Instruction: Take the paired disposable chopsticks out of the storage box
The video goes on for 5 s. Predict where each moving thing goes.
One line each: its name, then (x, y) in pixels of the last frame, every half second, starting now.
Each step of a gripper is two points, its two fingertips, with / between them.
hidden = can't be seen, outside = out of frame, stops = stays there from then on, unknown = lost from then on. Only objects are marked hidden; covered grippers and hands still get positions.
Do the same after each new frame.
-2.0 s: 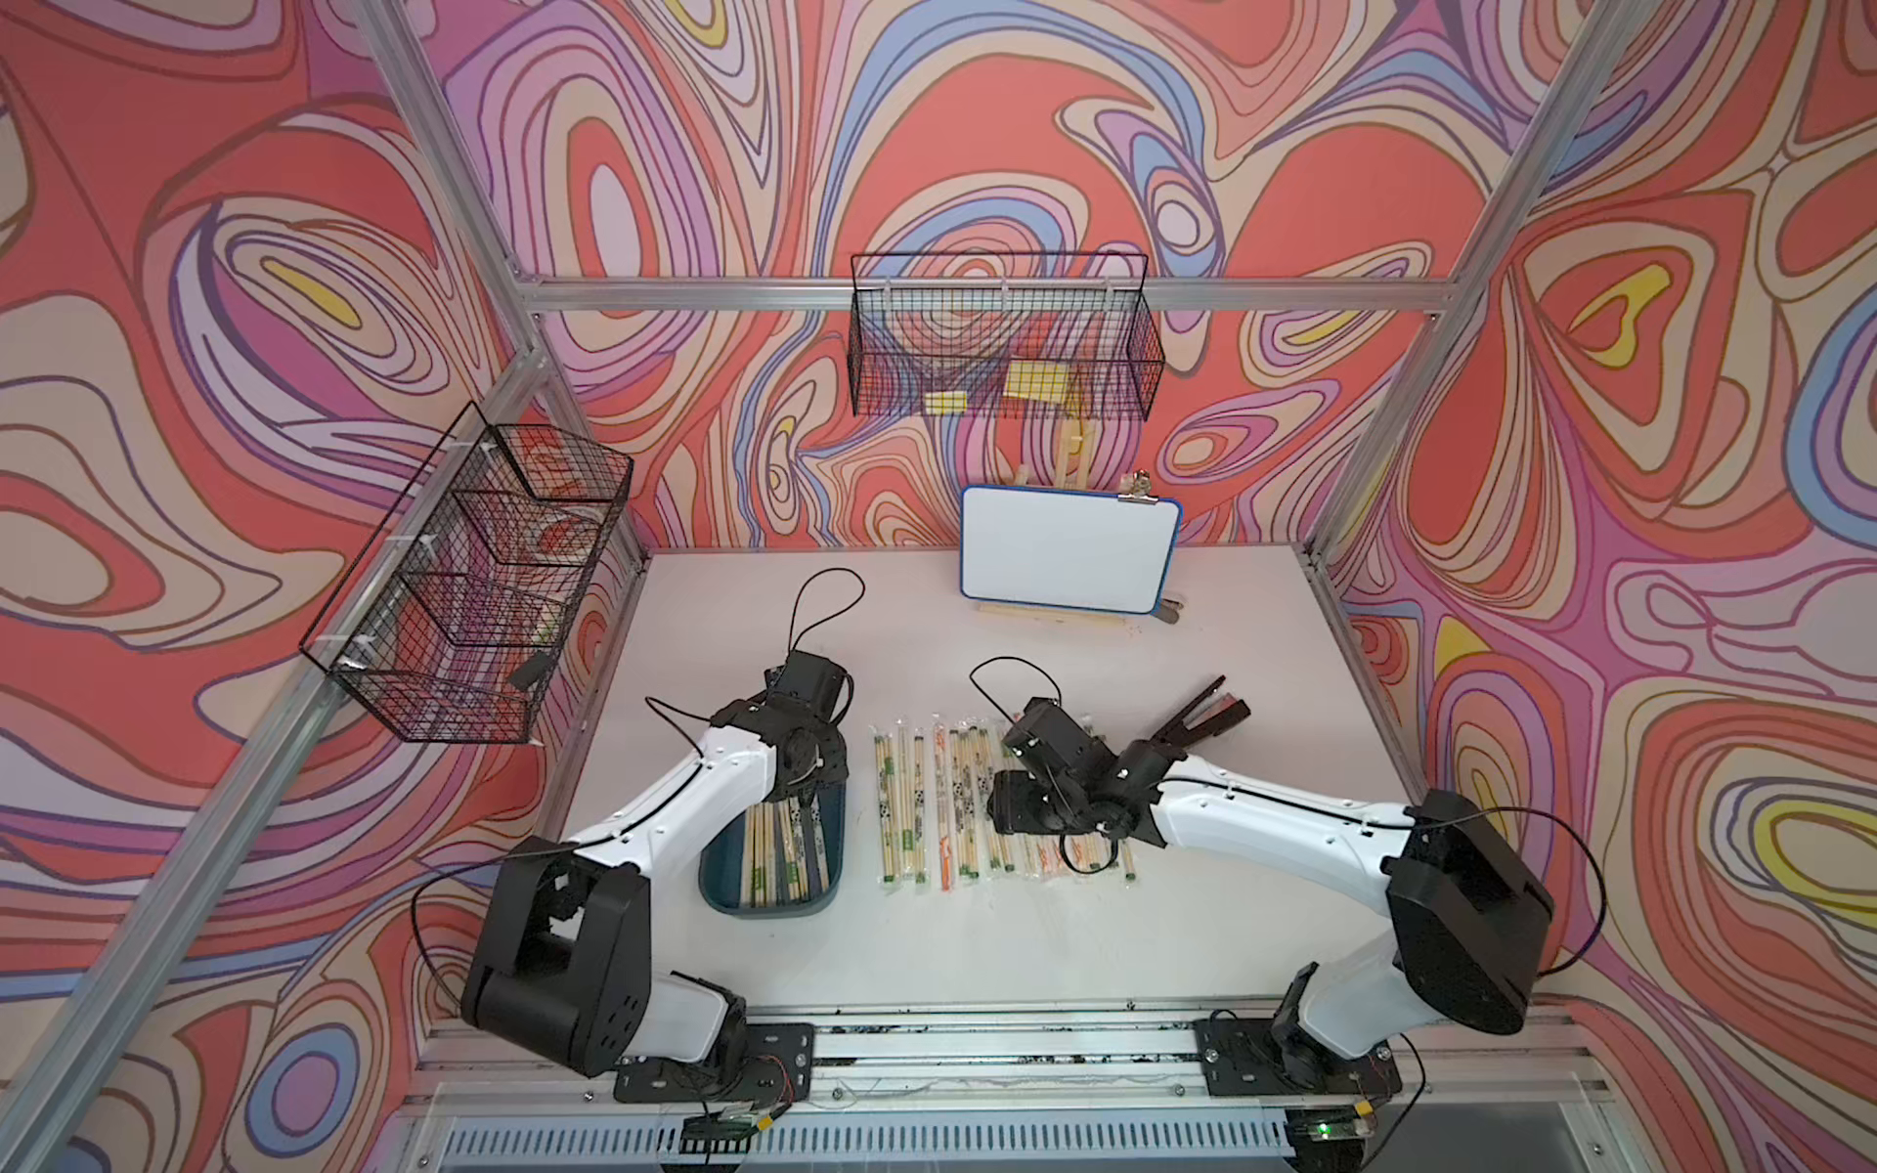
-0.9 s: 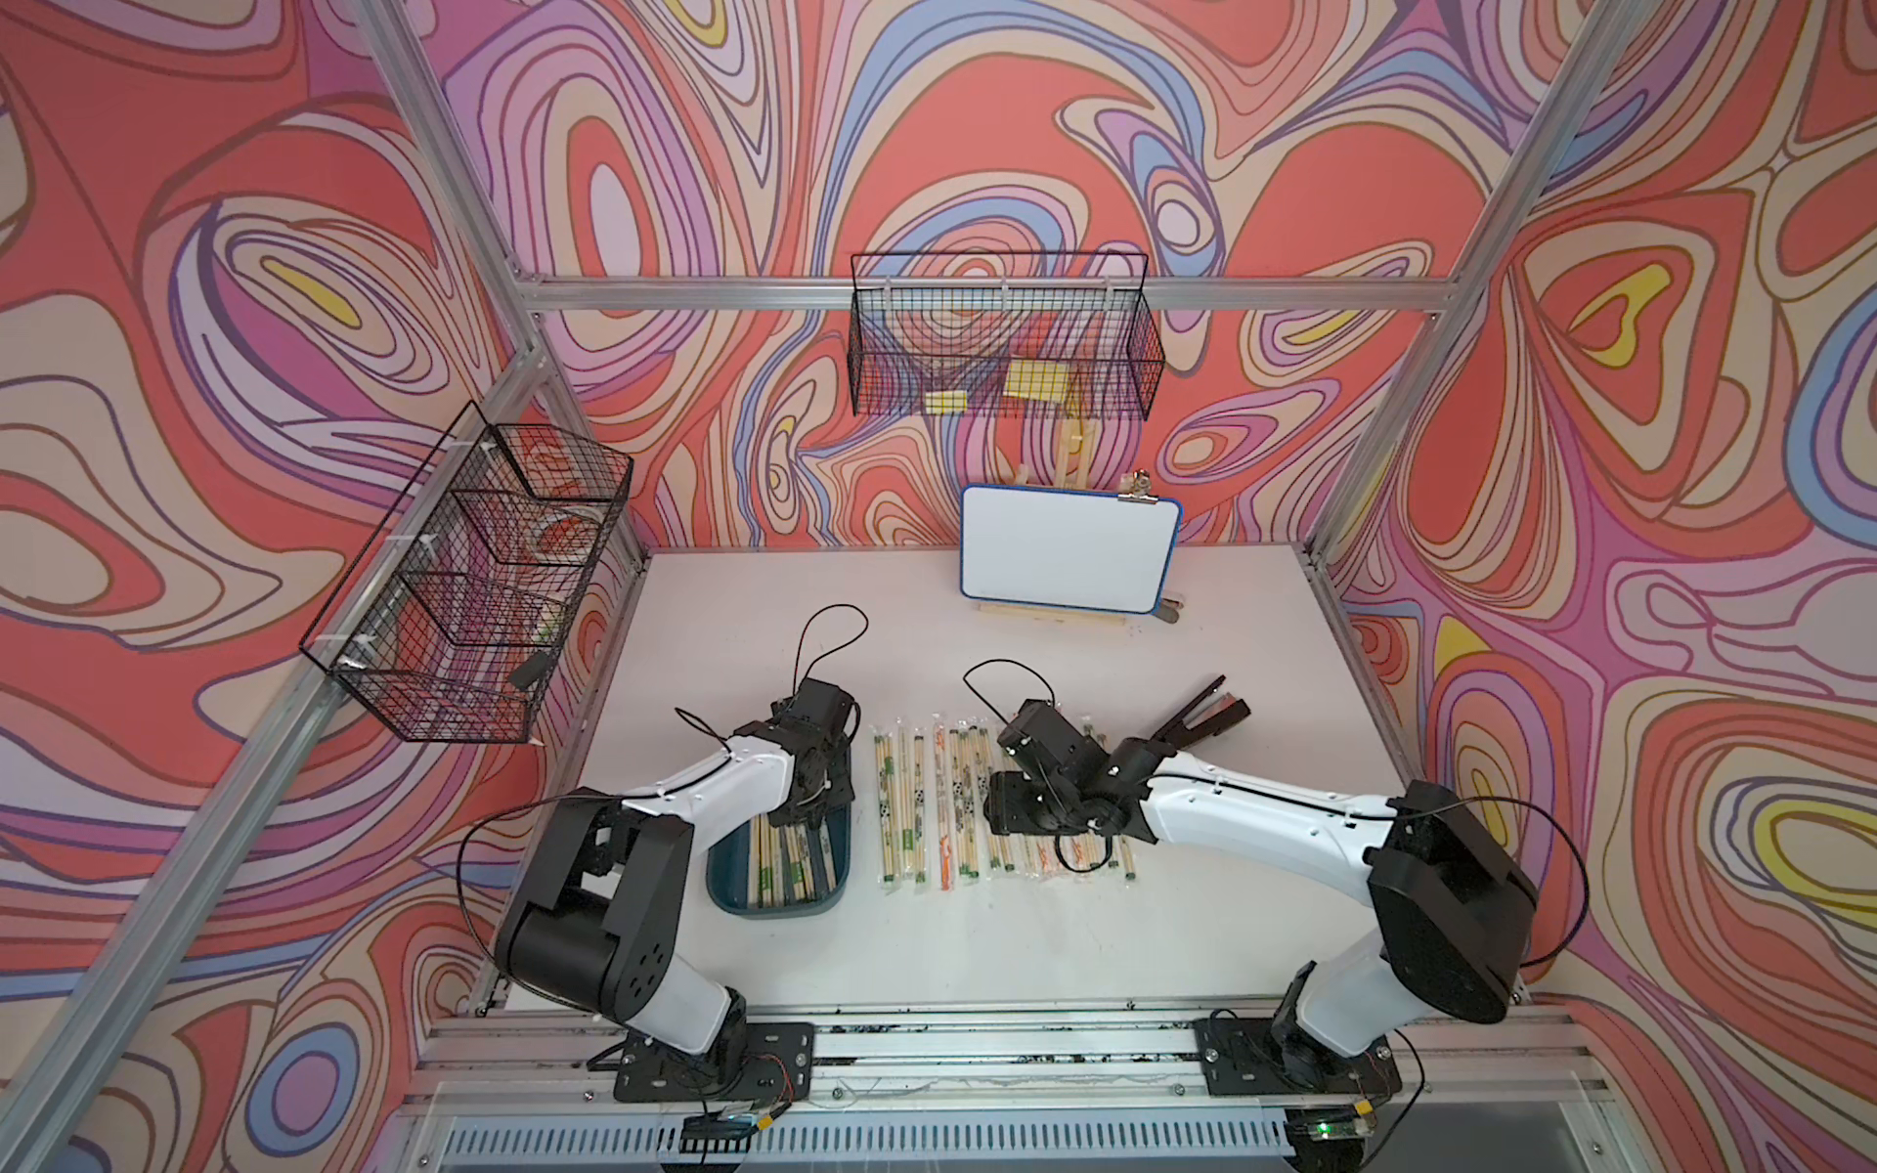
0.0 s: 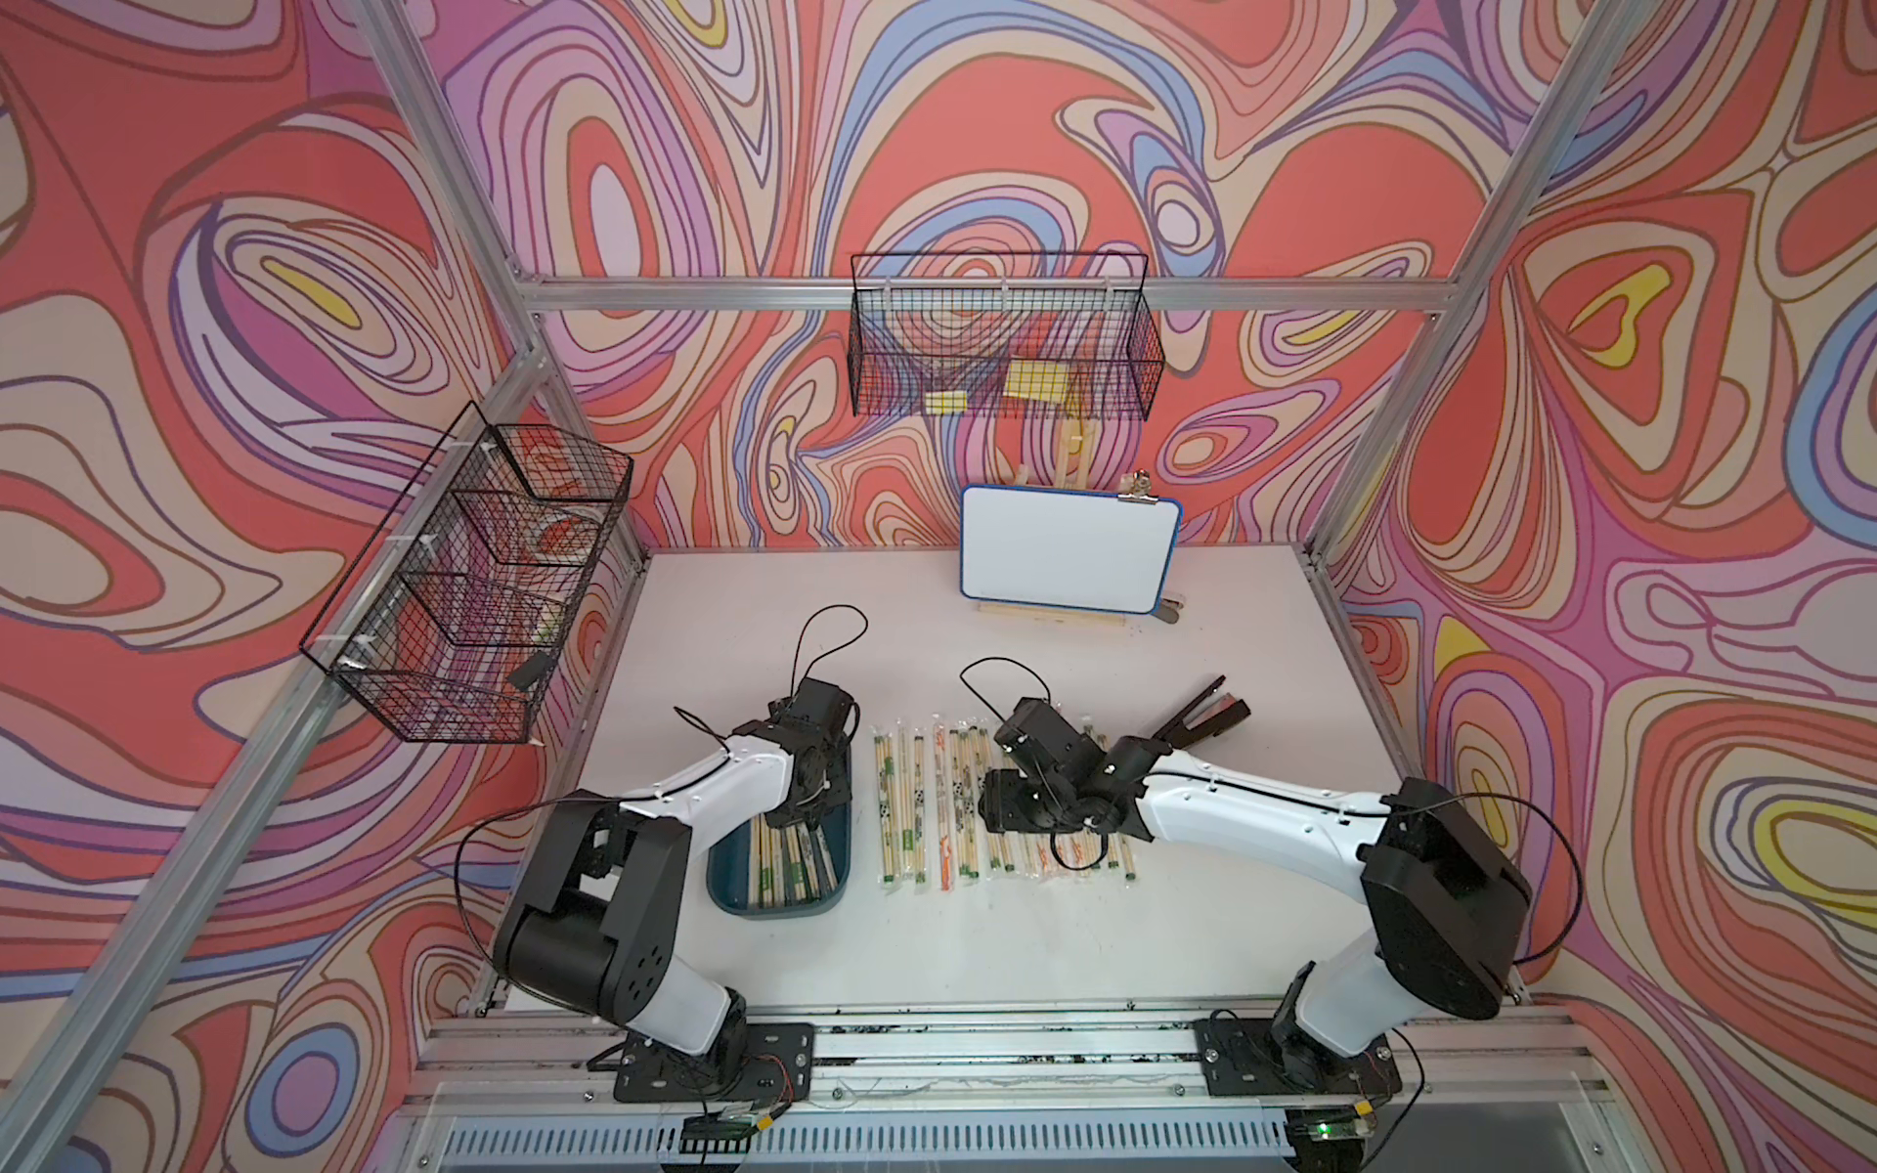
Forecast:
wrapped chopstick pair: (818, 824) (810, 801) (848, 783) (873, 801) stops
robot's left gripper: (811, 802)/(814, 801) (794, 745)/(797, 744) (844, 729)/(848, 728) (875, 763)/(878, 762) (868, 776)/(871, 776) (859, 779)/(881, 777) (845, 745)/(873, 740) (764, 792)/(790, 780) (762, 822)/(780, 814) (773, 818)/(788, 811) (777, 820)/(791, 813)
robot's right gripper: (980, 808)/(1022, 810) (977, 808)/(1018, 810) (968, 802)/(1009, 804) (968, 812)/(1008, 815) (957, 824)/(998, 826) (957, 825)/(997, 827) (947, 831)/(988, 832) (900, 837)/(941, 835) (859, 845)/(900, 842) (827, 847)/(867, 842) (855, 860)/(896, 854)

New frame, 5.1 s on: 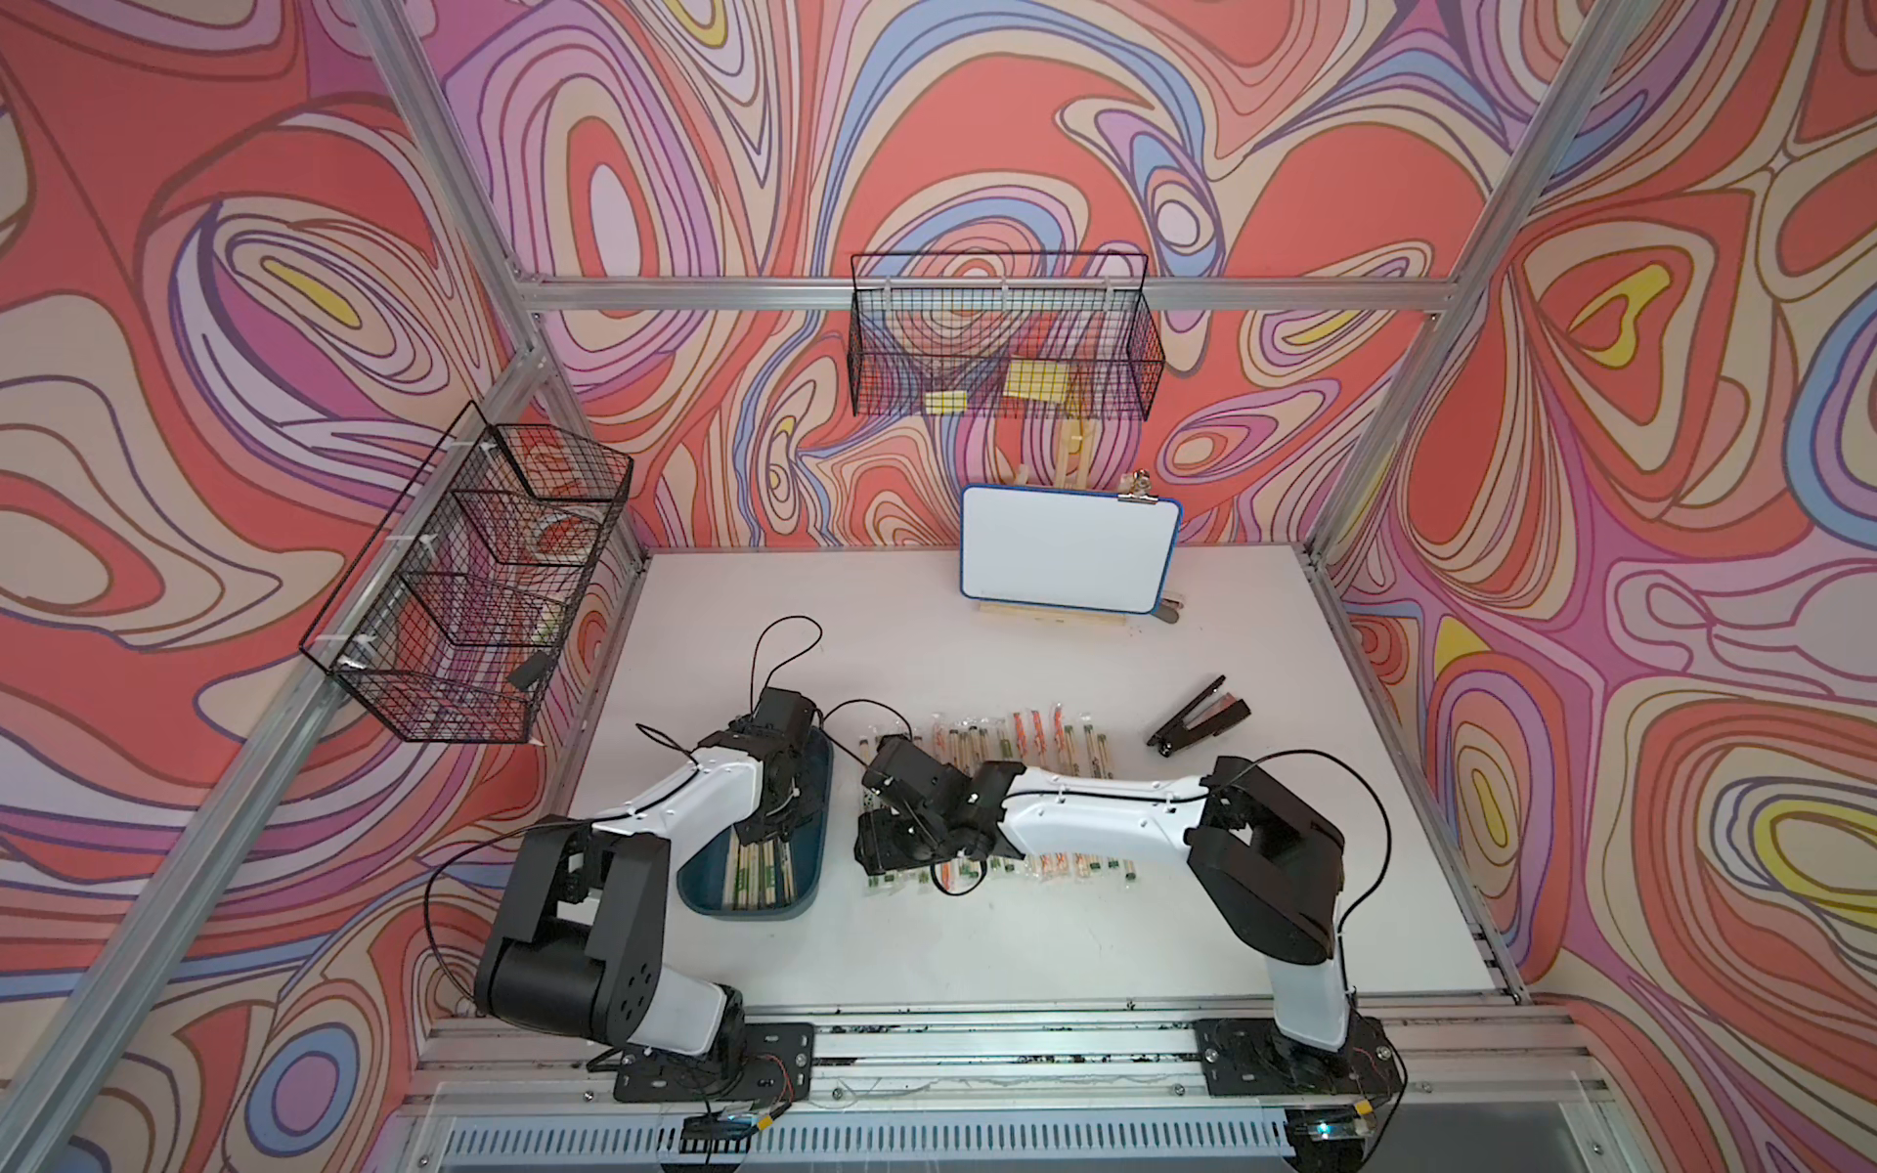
wrapped chopstick pair: (783, 836) (784, 833) (784, 818) (786, 789) (827, 777) (850, 801) stops
robot's left gripper: (777, 822)/(792, 815) (778, 822)/(787, 818) (779, 810)/(783, 809) (763, 750)/(767, 749) (821, 744)/(825, 743) (848, 778)/(851, 778) (848, 791)/(852, 790) (847, 792)/(861, 790) (847, 763)/(870, 760) (761, 774)/(786, 766) (757, 825)/(779, 816)
robot's right gripper: (856, 855)/(896, 849) (856, 852)/(897, 846) (856, 847)/(898, 840) (869, 836)/(911, 829) (918, 813)/(960, 811) (945, 820)/(986, 820) stops

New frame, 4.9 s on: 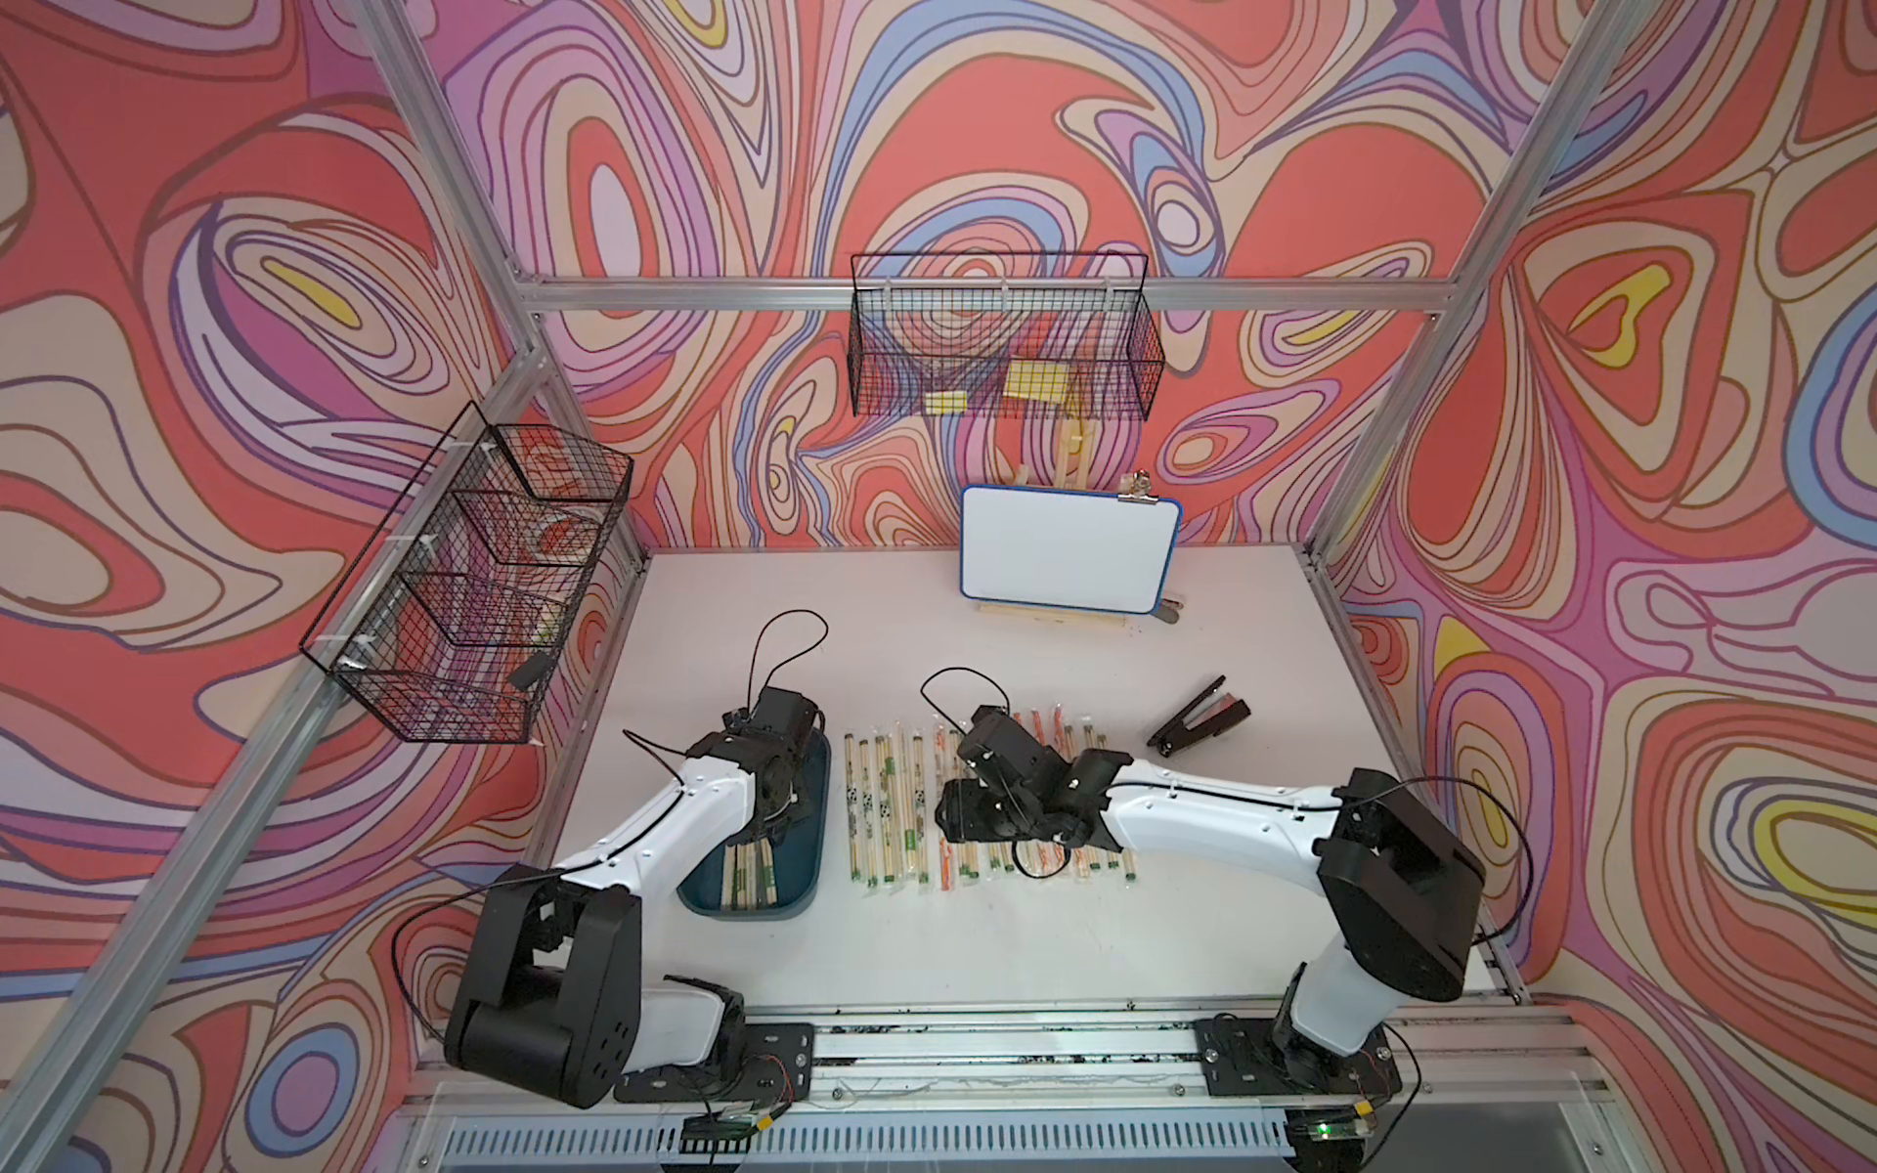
wrapped chopstick pair: (765, 836) (765, 836) (770, 836) (781, 831) (781, 811) (785, 782) (821, 782) (846, 800) (835, 804) stops
robot's left gripper: (756, 820)/(779, 811) (756, 832)/(777, 824) (761, 831)/(779, 824) (775, 820)/(780, 818) (772, 802)/(777, 800) (766, 750)/(770, 748) (837, 749)/(842, 748) (845, 782)/(850, 782) (827, 791)/(832, 791) (828, 795)/(842, 795) (814, 764)/(845, 760)

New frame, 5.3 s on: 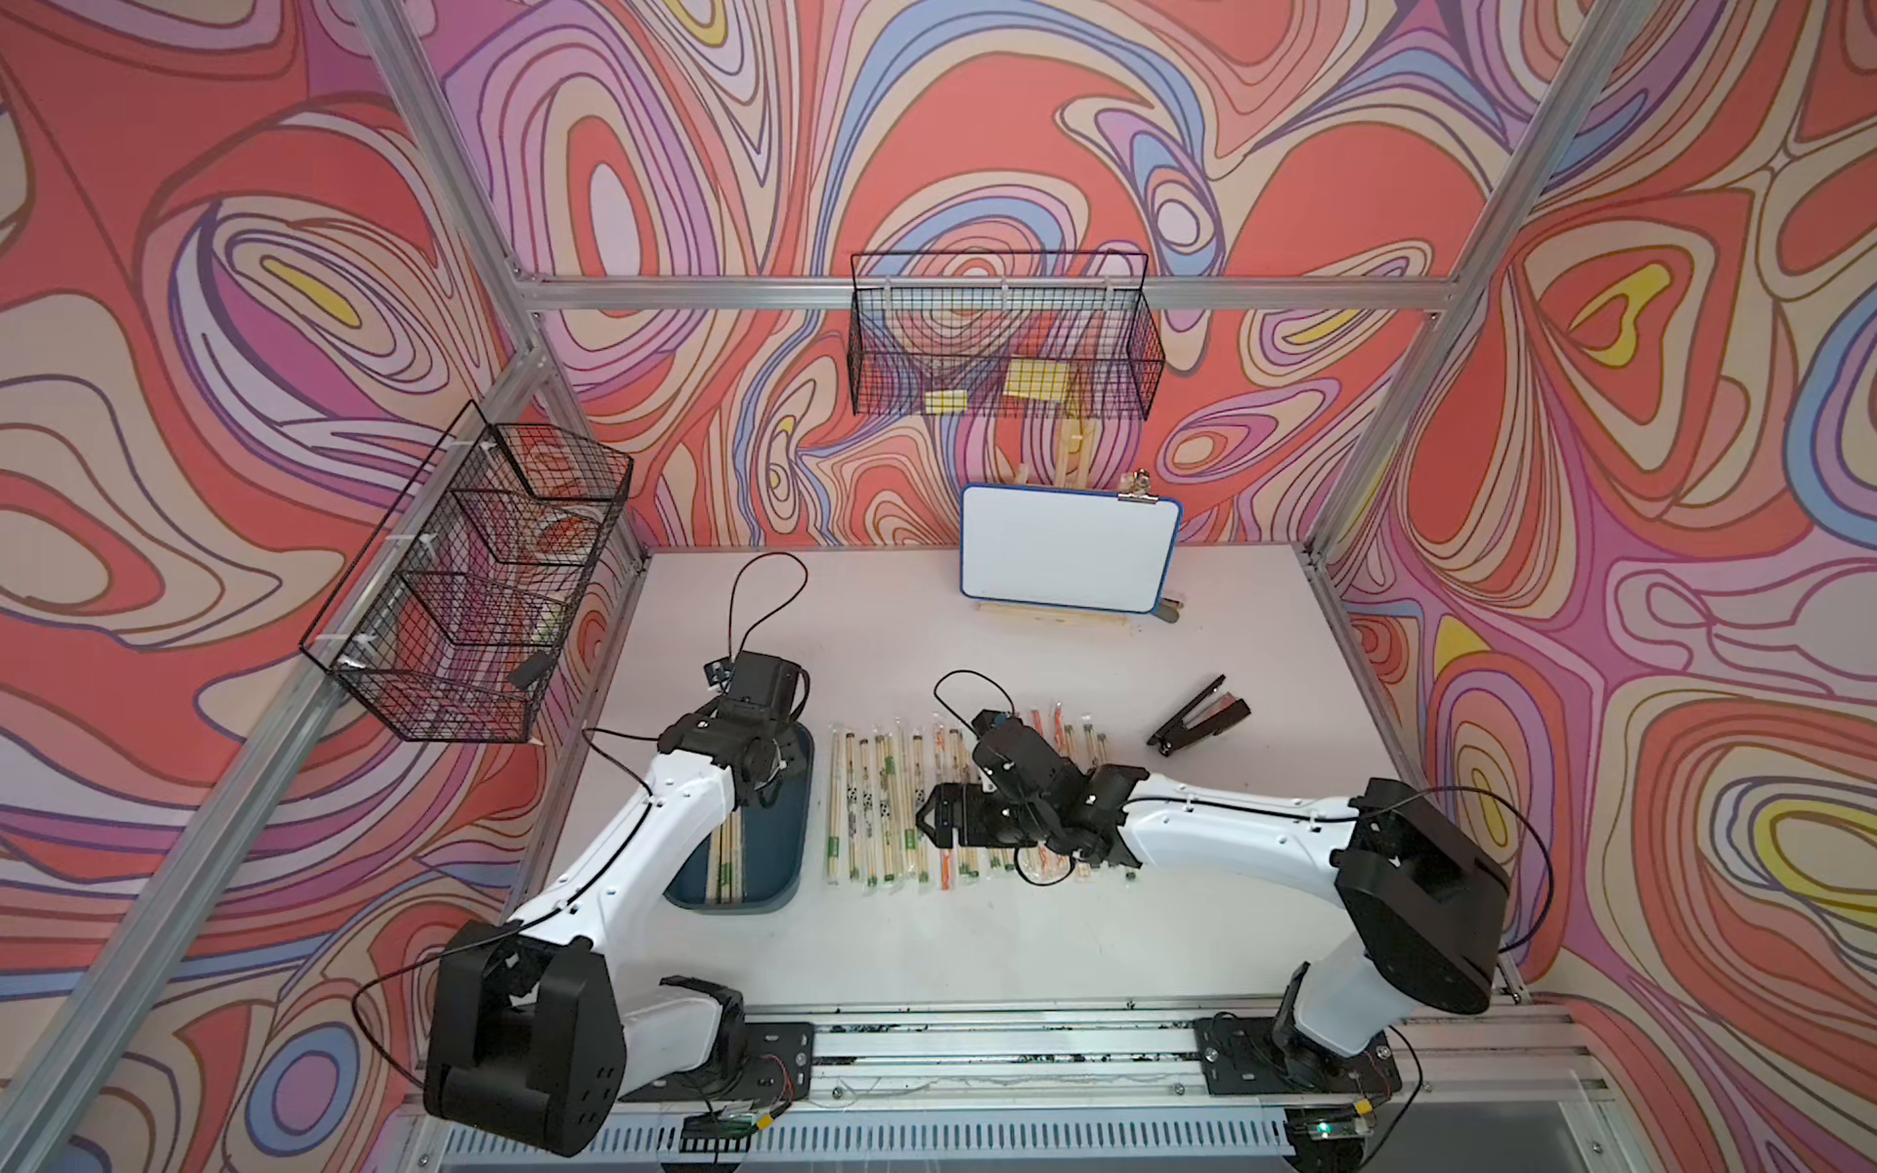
wrapped chopstick pair: (739, 830) (739, 830) (739, 830) (747, 828) (754, 825) (757, 807) (760, 789) (825, 778) (822, 791) stops
robot's left gripper: (748, 766)/(777, 754) (720, 814)/(746, 800) (729, 827)/(750, 815) (731, 831)/(751, 820) (745, 818)/(749, 815) (749, 801)/(753, 799) (750, 763)/(754, 760) (823, 736)/(828, 735) (819, 775)/(824, 774) stops

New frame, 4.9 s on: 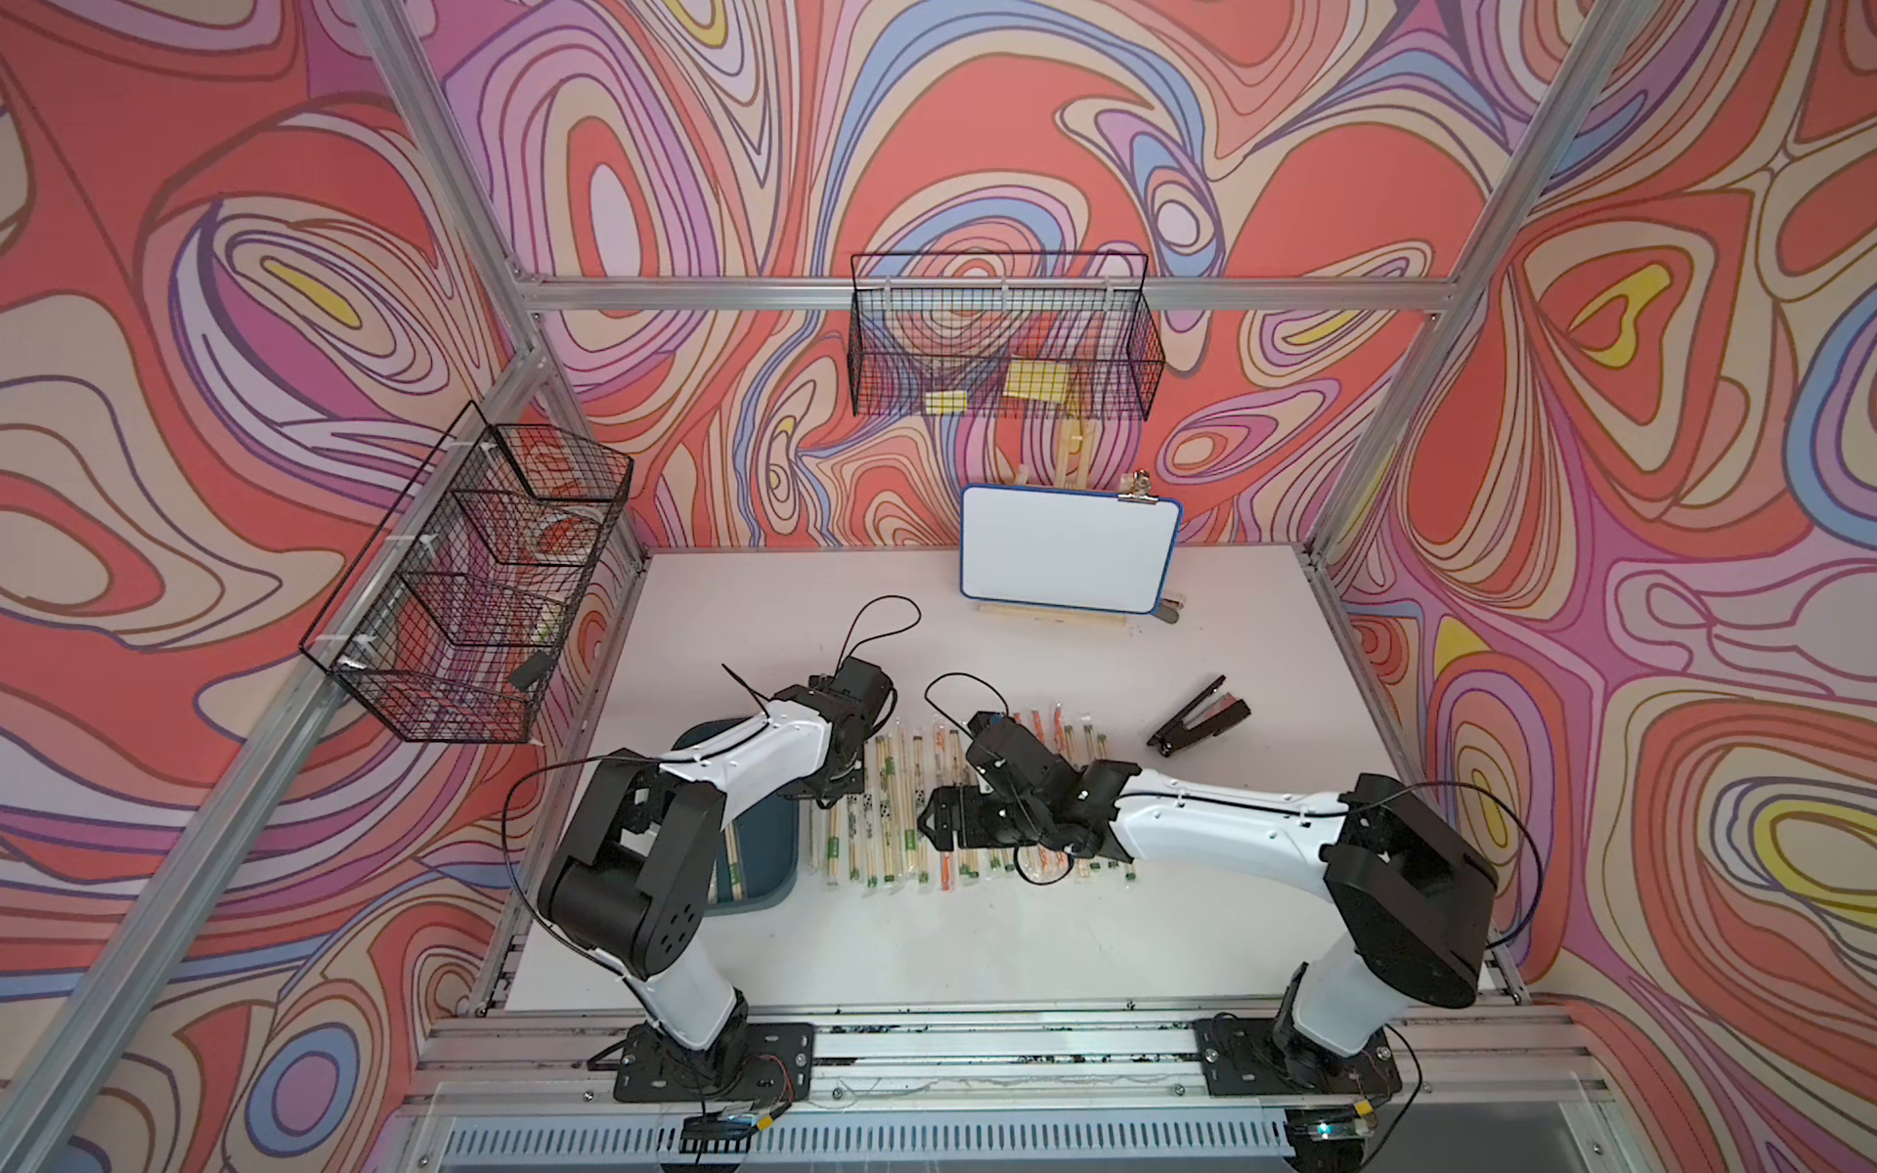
wrapped chopstick pair: (730, 830) (730, 830) (730, 830) (730, 830) (731, 830) (735, 830) (741, 816) (774, 785) (824, 779) (824, 794) (813, 803)
robot's left gripper: (811, 784)/(819, 784) (812, 767)/(832, 765) (732, 786)/(754, 775) (726, 817)/(746, 805) (721, 827)/(740, 814) (730, 820)/(735, 816) (731, 814)/(734, 811) (746, 752)/(750, 750) (826, 744)/(830, 744) (827, 765)/(832, 766) (824, 783)/(829, 783)

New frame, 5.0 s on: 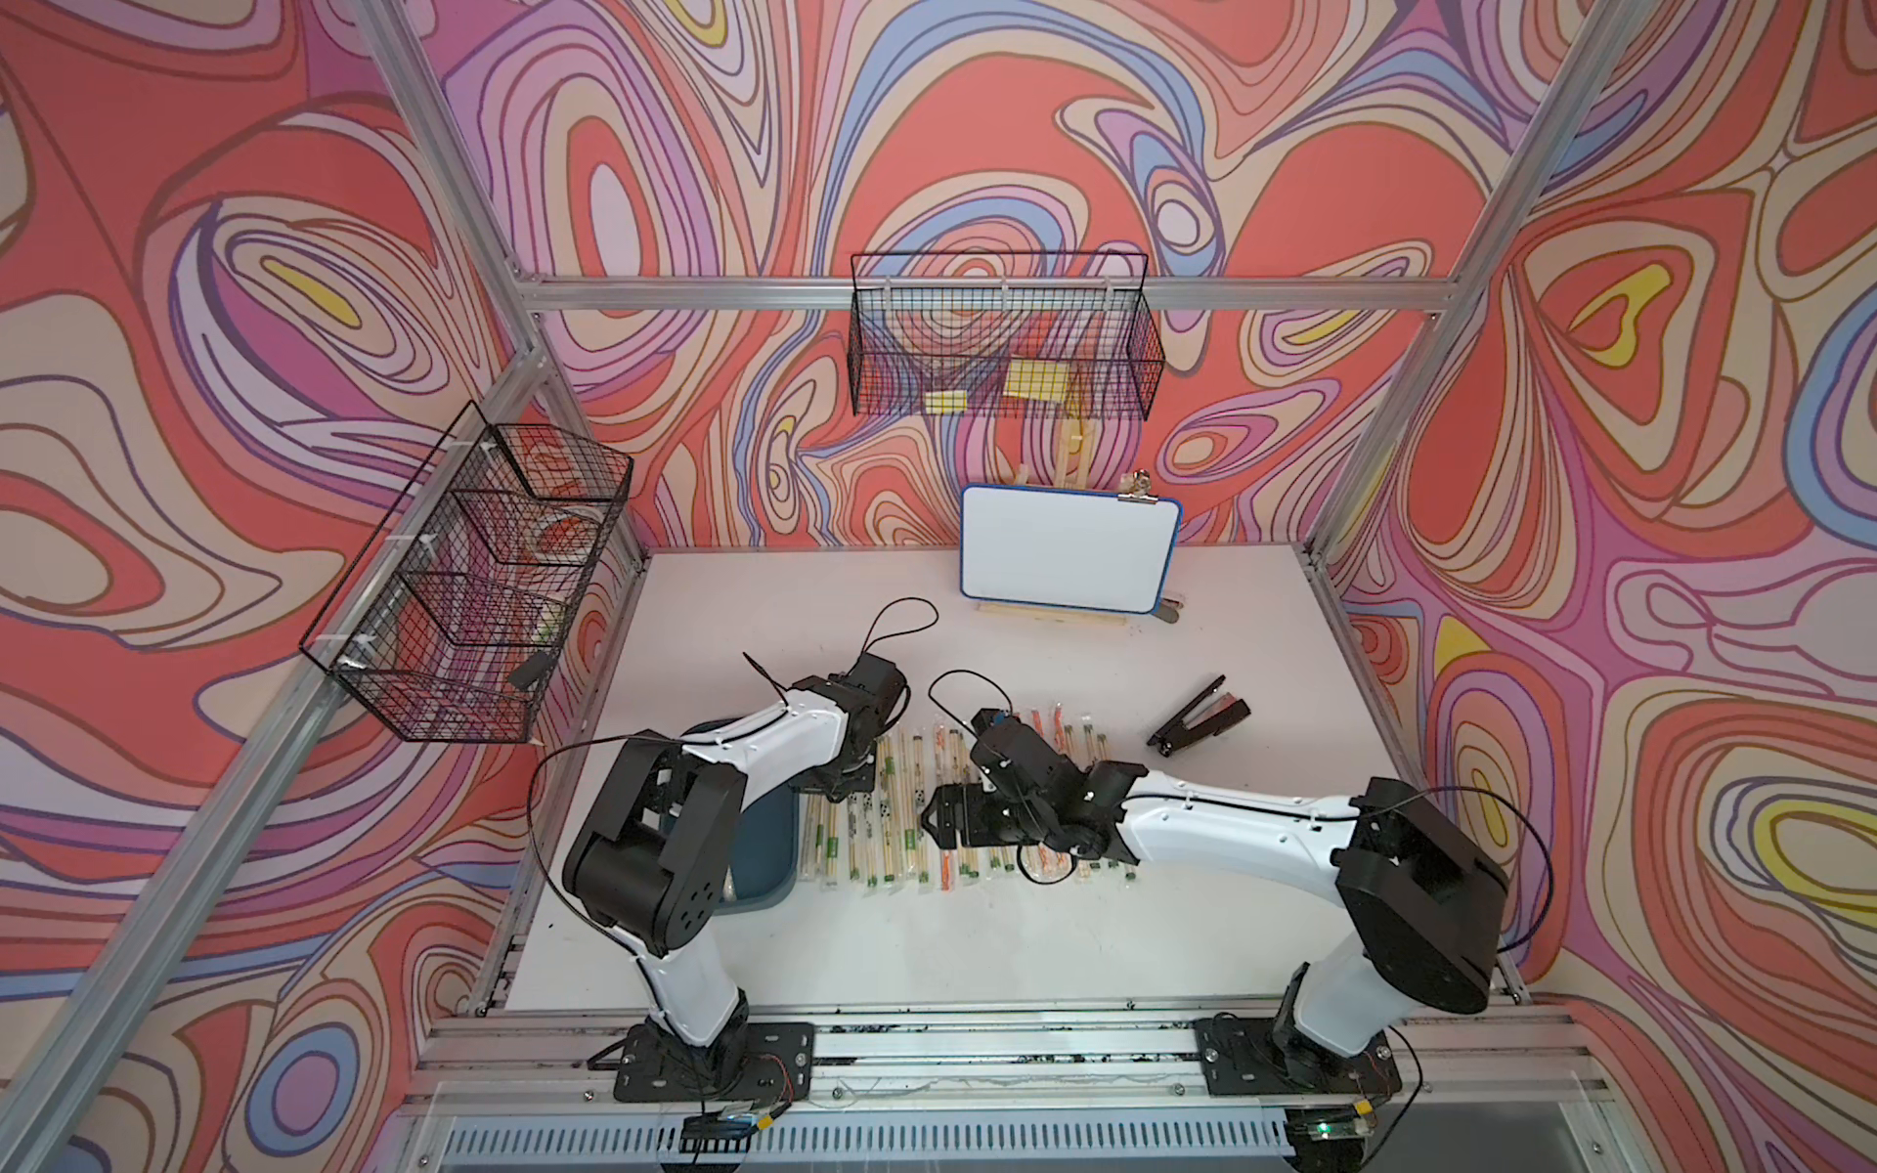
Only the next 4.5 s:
wrapped chopstick pair: (716, 833) (716, 833) (716, 833) (716, 833) (716, 833) (721, 829) (728, 825) (738, 816) (746, 810) (742, 793)
robot's left gripper: (824, 782)/(829, 783) (818, 785)/(834, 786) (821, 756)/(844, 755) (719, 791)/(758, 774) (708, 833)/(744, 808) (710, 848)/(744, 822) (720, 831)/(742, 813) (732, 818)/(742, 810) (738, 809)/(742, 806) (728, 775)/(733, 773)

